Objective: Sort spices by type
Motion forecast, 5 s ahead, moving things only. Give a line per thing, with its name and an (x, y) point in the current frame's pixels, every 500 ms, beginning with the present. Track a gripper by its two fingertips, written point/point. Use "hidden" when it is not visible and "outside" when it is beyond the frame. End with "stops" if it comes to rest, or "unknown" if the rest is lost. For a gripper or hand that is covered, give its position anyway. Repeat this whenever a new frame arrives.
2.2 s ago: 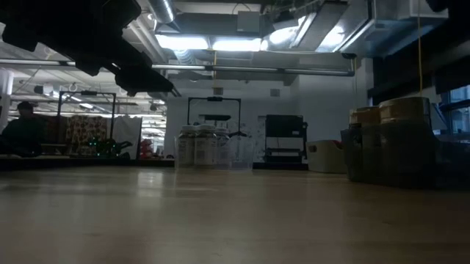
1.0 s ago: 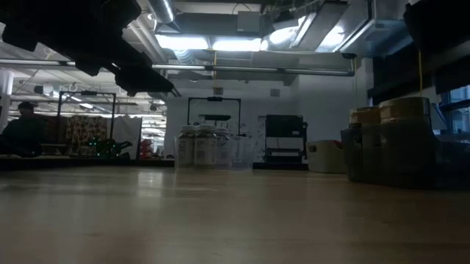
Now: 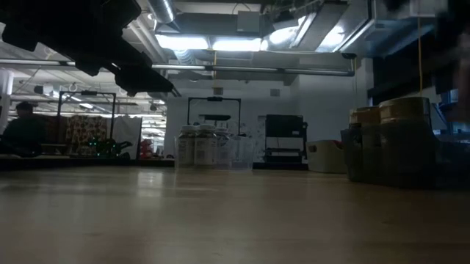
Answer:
red spice box: (464, 94) (381, 46) (351, 47) (357, 82) (361, 103) hidden hidden hidden hidden hidden hidden
robot's right gripper: outside (357, 8)/(360, 18) (329, 44)/(337, 44) (343, 74)/(353, 70) (355, 113)/(368, 109) (355, 128)/(369, 124) (351, 142)/(365, 139) (352, 142)/(367, 139) (353, 143)/(370, 139) (351, 122)/(368, 119) (326, 78)/(339, 84)

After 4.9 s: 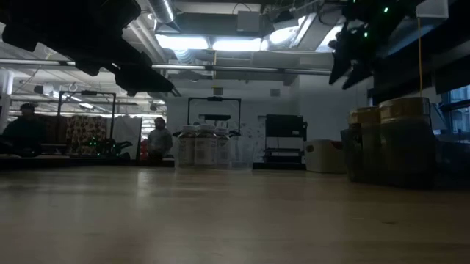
robot's left gripper: (171, 86)/(142, 61) (186, 71)/(168, 46) (183, 49)/(178, 43) (149, 42)/(148, 41) (131, 45)/(131, 45) (129, 53)/(129, 53) (110, 45)/(109, 44) (110, 52)/(110, 52) stops
robot's right gripper: (331, 86)/(344, 91) (314, 63)/(319, 73) (332, 56)/(332, 56) (368, 42)/(368, 42) (384, 44)/(384, 44) (383, 64)/(382, 64) (380, 74)/(379, 75) (378, 76)/(377, 76) (373, 75)/(373, 75) (389, 57)/(389, 57) (389, 57)/(388, 57)

